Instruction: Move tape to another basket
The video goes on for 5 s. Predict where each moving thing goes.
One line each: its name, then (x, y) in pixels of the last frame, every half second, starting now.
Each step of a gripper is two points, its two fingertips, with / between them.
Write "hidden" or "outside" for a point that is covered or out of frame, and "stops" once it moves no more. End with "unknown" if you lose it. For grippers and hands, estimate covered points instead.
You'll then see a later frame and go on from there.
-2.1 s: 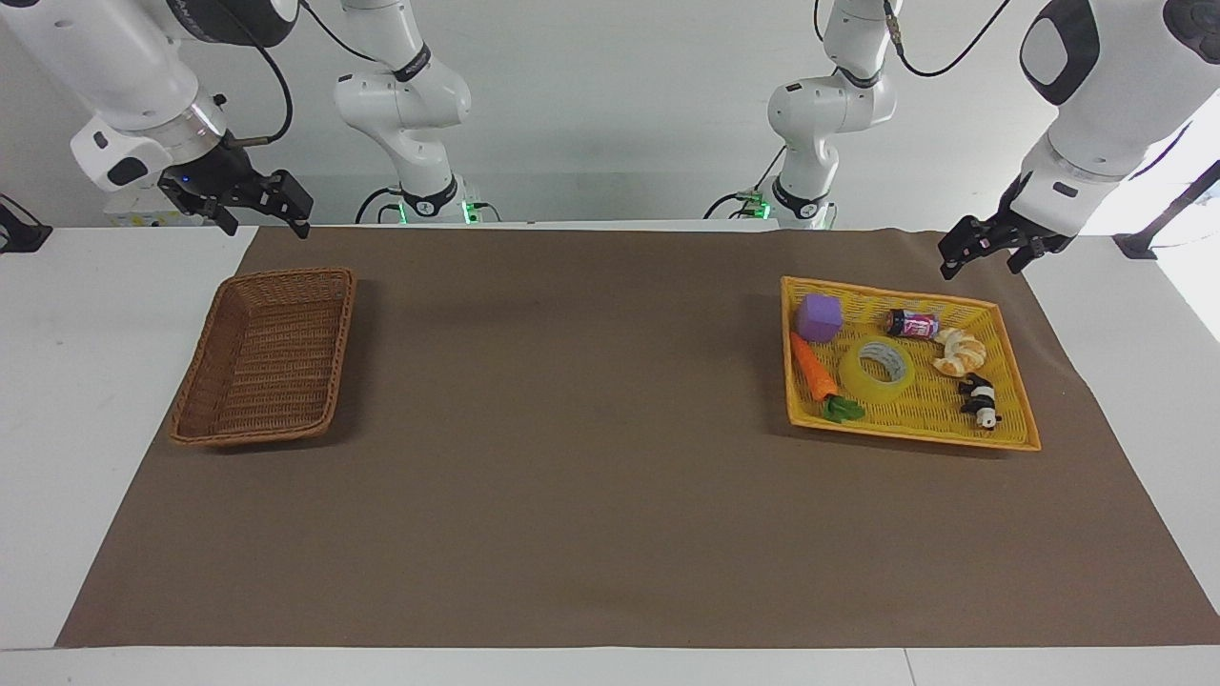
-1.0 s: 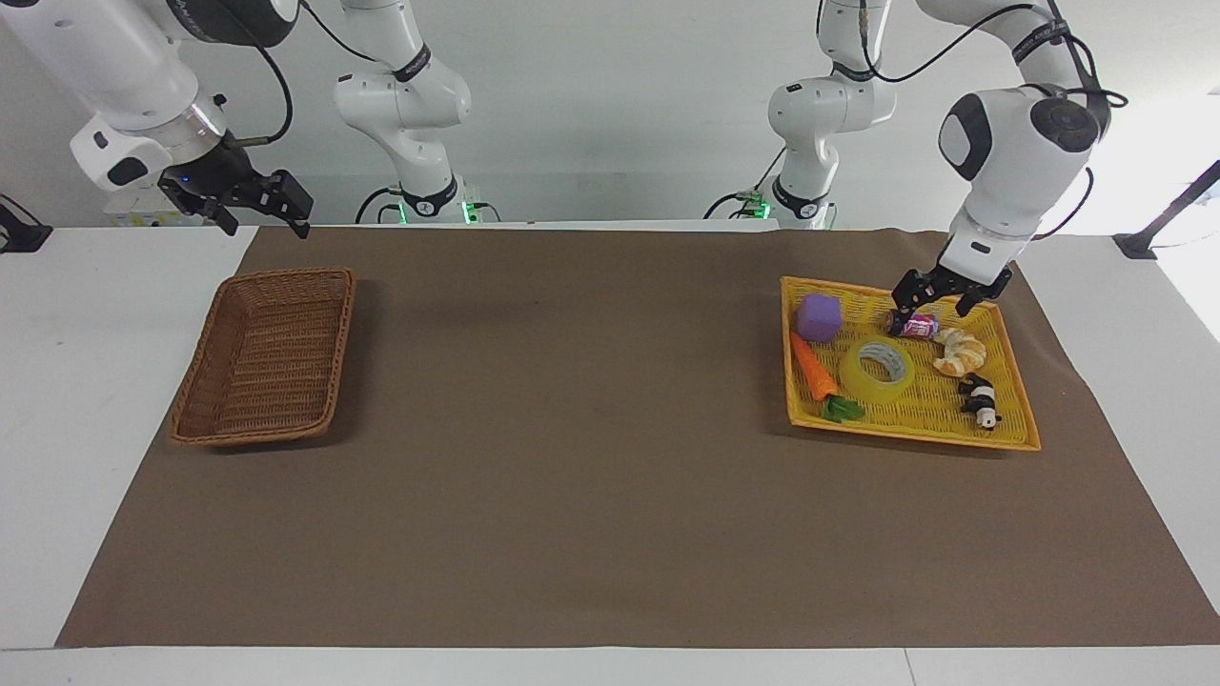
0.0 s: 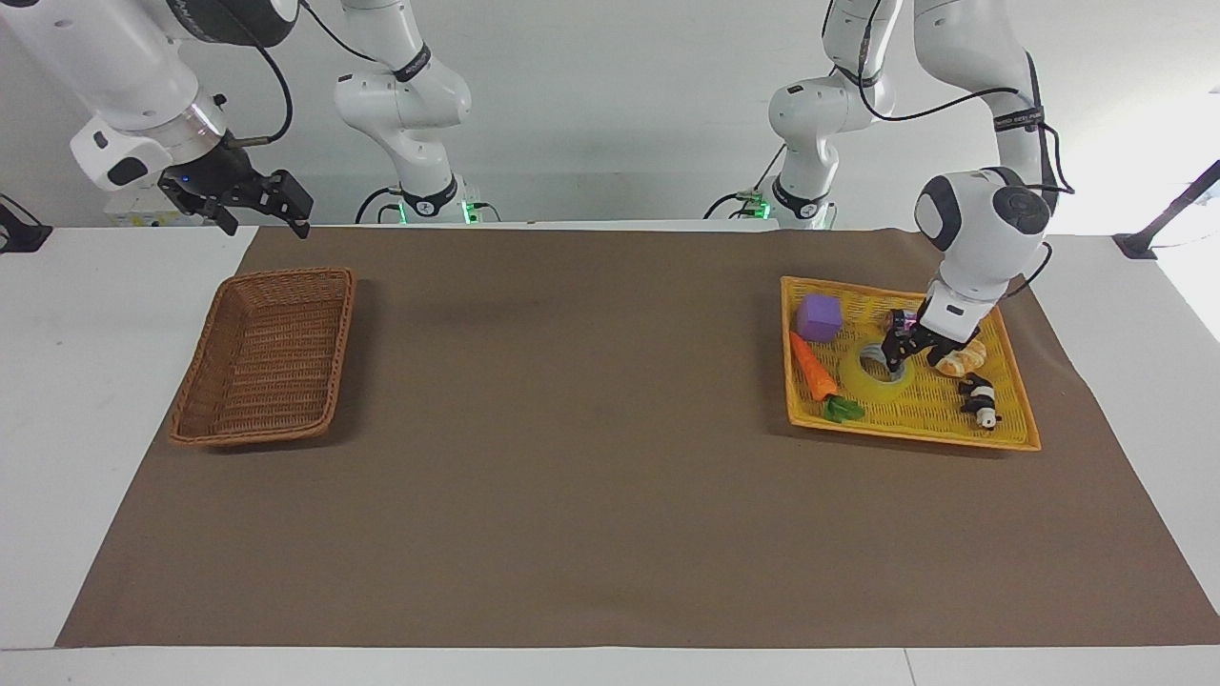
yellow tape roll: (877, 370) (877, 370) (879, 370) (879, 367) (886, 358) (783, 336) (678, 309) stops
robot's left gripper: (892, 369)/(930, 364) (895, 371)/(930, 365) (886, 373)/(911, 369) (891, 372)/(902, 371) (914, 362)/(926, 360) (808, 344)/(820, 344) (688, 324)/(700, 326) stops
robot's right gripper: (237, 230)/(303, 233) (237, 230)/(303, 233) (237, 230)/(303, 233) (237, 230)/(303, 233) (237, 230)/(303, 233) (237, 230)/(303, 233) (237, 230)/(303, 233) (335, 276)/(385, 246) (498, 312)/(529, 276) (614, 330)/(648, 299) (632, 329)/(668, 302)

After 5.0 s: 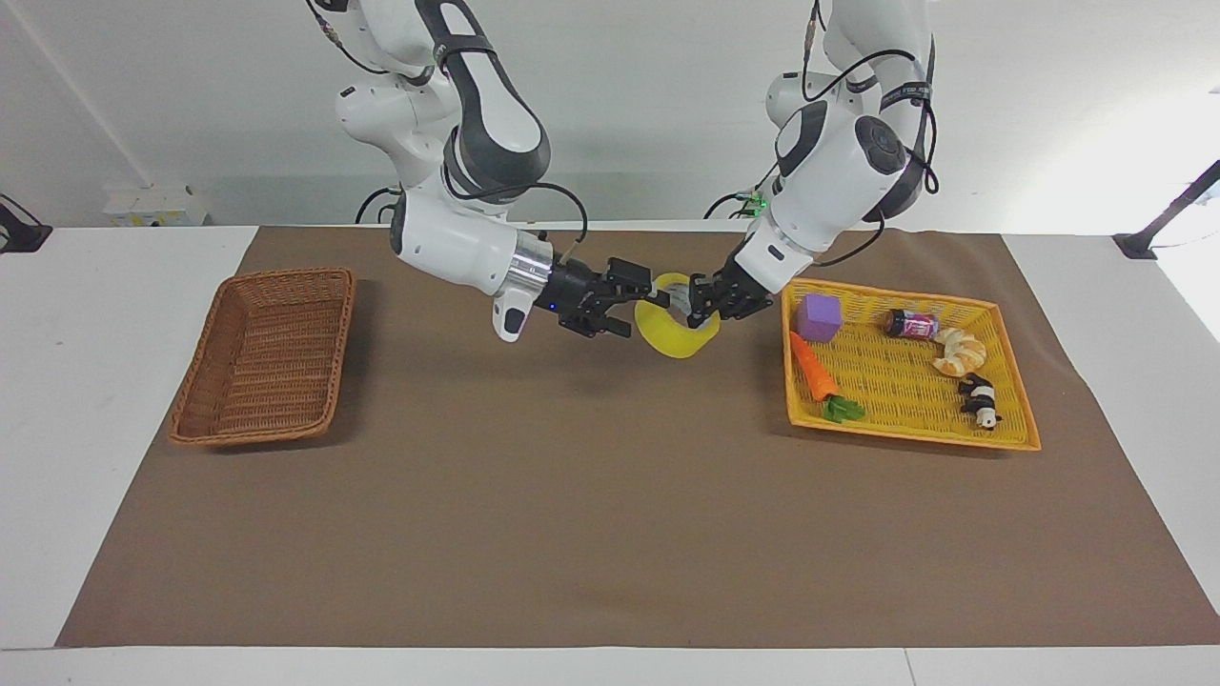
yellow tape roll: (677, 314) (677, 314) (679, 316) (679, 316) (678, 316) (669, 317) (593, 334) (414, 344) (289, 315) (281, 321) (282, 334)
robot's left gripper: (691, 328)/(702, 330) (691, 329)/(702, 330) (692, 330)/(704, 331) (692, 330)/(704, 331) (692, 329)/(703, 331) (684, 306)/(732, 315) (850, 307)/(902, 304) (961, 303)/(1018, 299) (975, 301)/(1033, 295) (987, 263)/(1048, 256) (986, 268)/(1048, 260)
robot's right gripper: (632, 329)/(668, 302) (636, 325)/(670, 298) (641, 323)/(671, 299) (648, 320)/(672, 300) (650, 318)/(670, 302) (647, 319)/(667, 303) (564, 338)/(582, 323) (374, 351)/(385, 339) (248, 304)/(260, 290) (260, 330)/(271, 314) (258, 338)/(272, 323)

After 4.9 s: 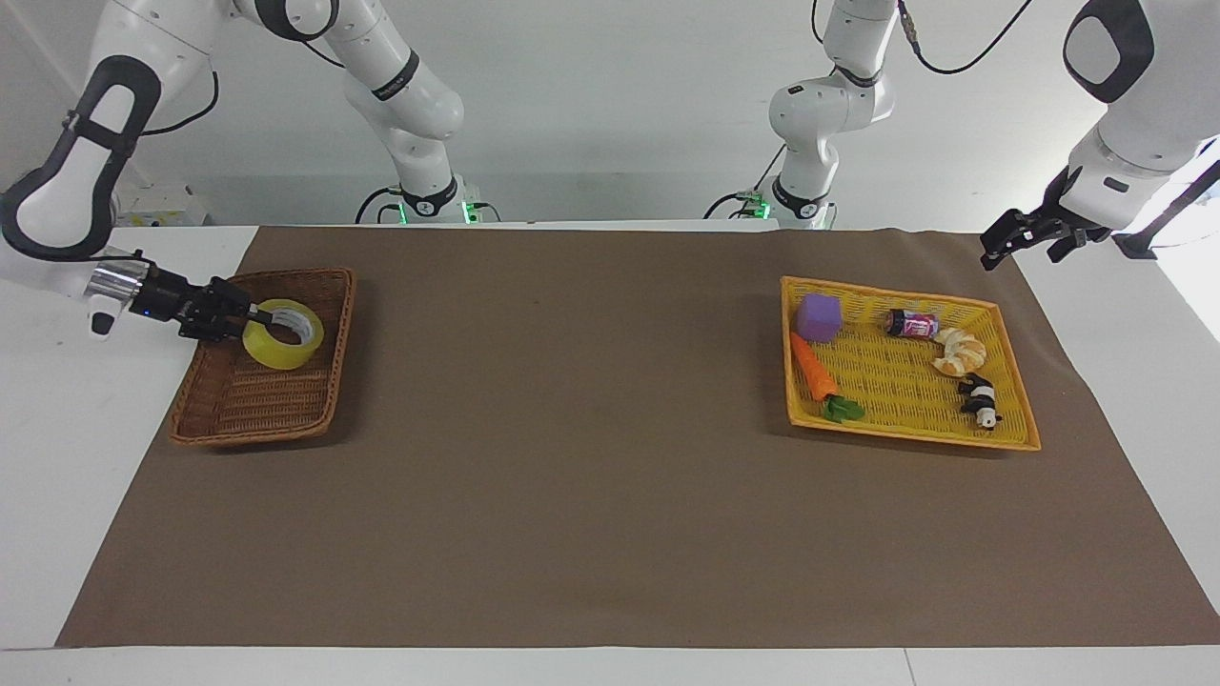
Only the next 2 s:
robot's right gripper: (258, 337)/(271, 322) (257, 339)/(271, 323) (209, 348)/(247, 321) (218, 314)/(278, 299) (210, 253)/(280, 250)

